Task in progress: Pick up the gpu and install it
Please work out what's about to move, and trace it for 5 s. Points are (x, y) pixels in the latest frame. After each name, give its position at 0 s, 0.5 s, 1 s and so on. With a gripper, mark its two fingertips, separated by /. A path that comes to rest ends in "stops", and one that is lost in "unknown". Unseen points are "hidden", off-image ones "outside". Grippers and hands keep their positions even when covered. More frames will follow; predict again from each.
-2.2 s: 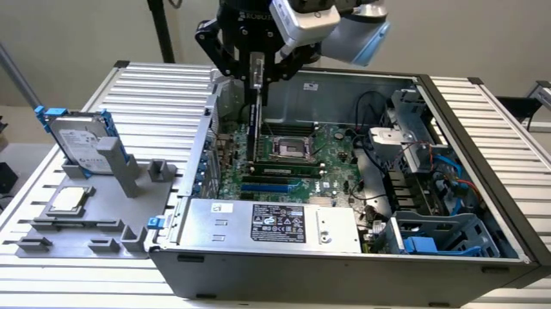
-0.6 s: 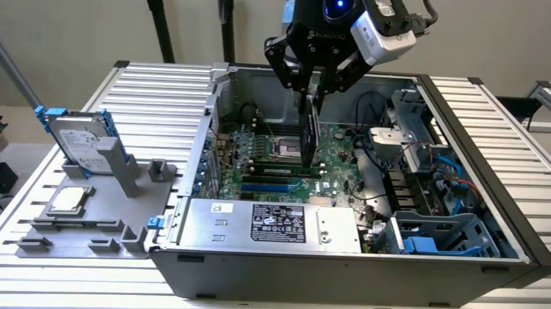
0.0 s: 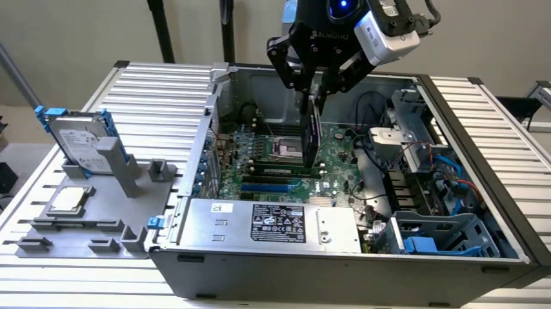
gripper: (317, 112)/(304, 111) (317, 112)/(304, 111) (317, 112)/(304, 111) (316, 112)/(304, 111) (316, 112)/(304, 112) (315, 112)/(304, 114) (315, 113)/(304, 115) (314, 114)/(304, 117) (313, 116)/(304, 119) (312, 118)/(304, 121) (312, 119)/(304, 124)

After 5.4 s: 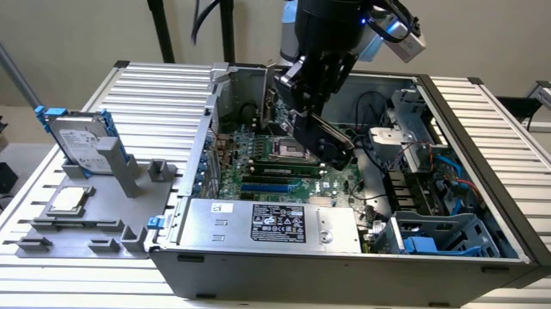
black graphics card: (307, 130) (306, 132) (306, 134) (305, 136) (304, 138) (301, 141) (297, 145) (291, 148) (287, 151) (282, 153) (277, 156)
gripper: (311, 121)/(304, 126) (311, 123)/(304, 129) (310, 126)/(305, 132) (310, 129)/(306, 135) (310, 132)/(306, 138) (309, 135)/(306, 142) (299, 139)/(296, 146) (295, 142)/(293, 149) (294, 145)/(293, 152) (294, 147)/(293, 154) (286, 149)/(286, 156)

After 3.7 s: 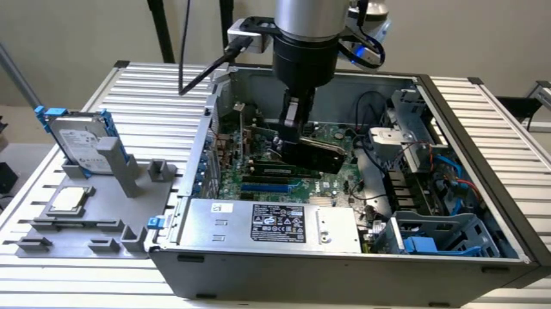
black graphics card: (289, 149) (285, 152) (280, 154) (276, 157) (269, 160) (268, 162) (267, 165) (265, 168) stops
gripper: (295, 143)/(293, 150) (294, 146)/(293, 153) (293, 147)/(292, 155) (281, 150)/(280, 158) (272, 154)/(271, 161) (271, 157)/(270, 165) (270, 160)/(269, 168) (269, 164)/(268, 171) stops

